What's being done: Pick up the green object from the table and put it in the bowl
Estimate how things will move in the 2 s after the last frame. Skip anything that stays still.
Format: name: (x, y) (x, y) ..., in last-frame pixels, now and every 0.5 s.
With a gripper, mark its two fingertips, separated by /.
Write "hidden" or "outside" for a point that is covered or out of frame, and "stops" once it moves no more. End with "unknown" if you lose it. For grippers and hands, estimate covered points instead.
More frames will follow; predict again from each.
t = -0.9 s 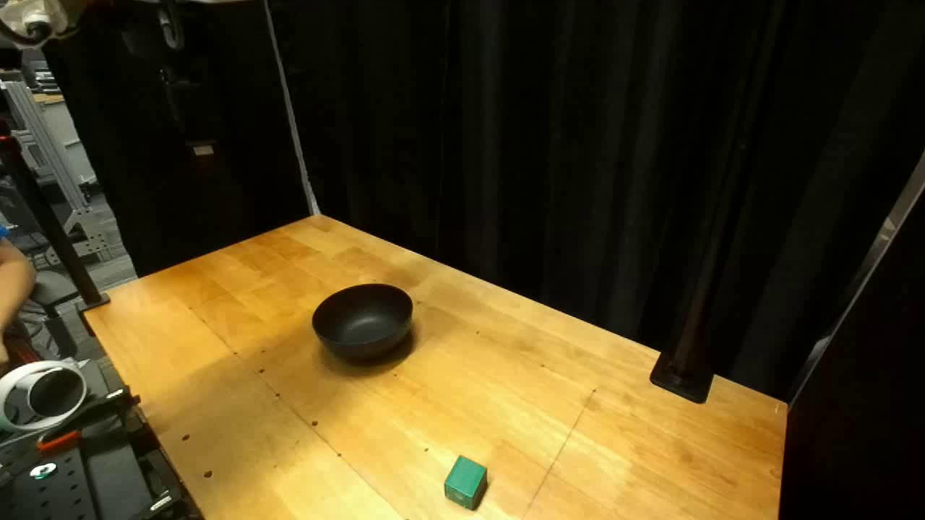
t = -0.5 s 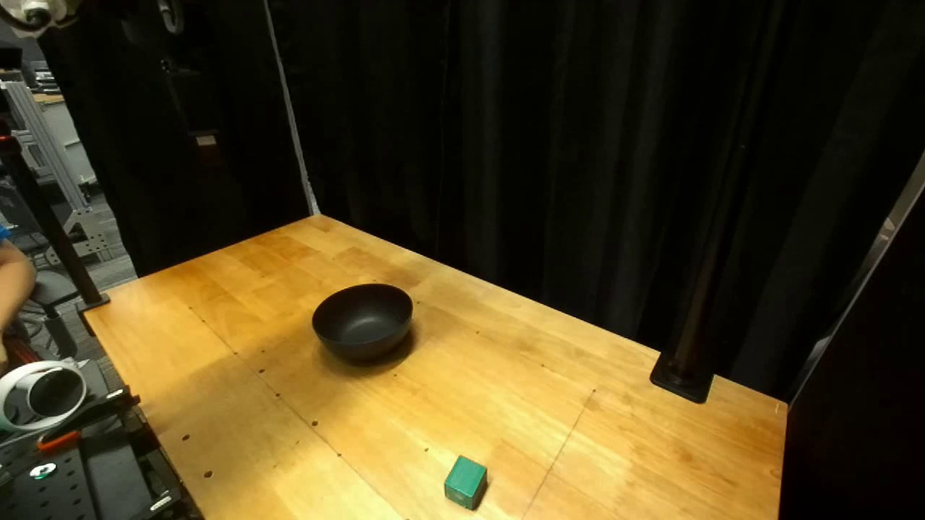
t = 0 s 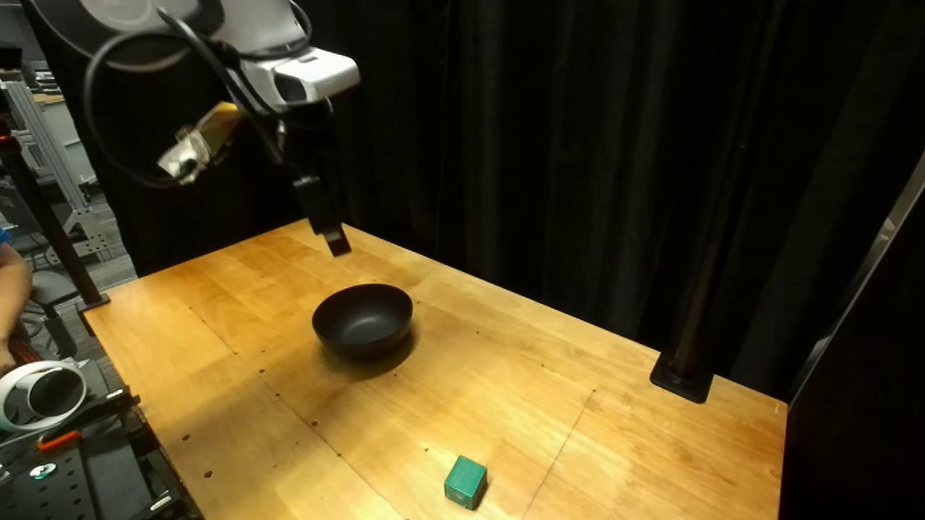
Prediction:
green cube: (465, 482) (465, 482) (465, 482) (471, 482) (483, 436)
gripper: (345, 253)/(341, 222) (442, 404)/(454, 350) (454, 493)/(489, 434) (454, 512)/(485, 472) (474, 461)/(494, 436)

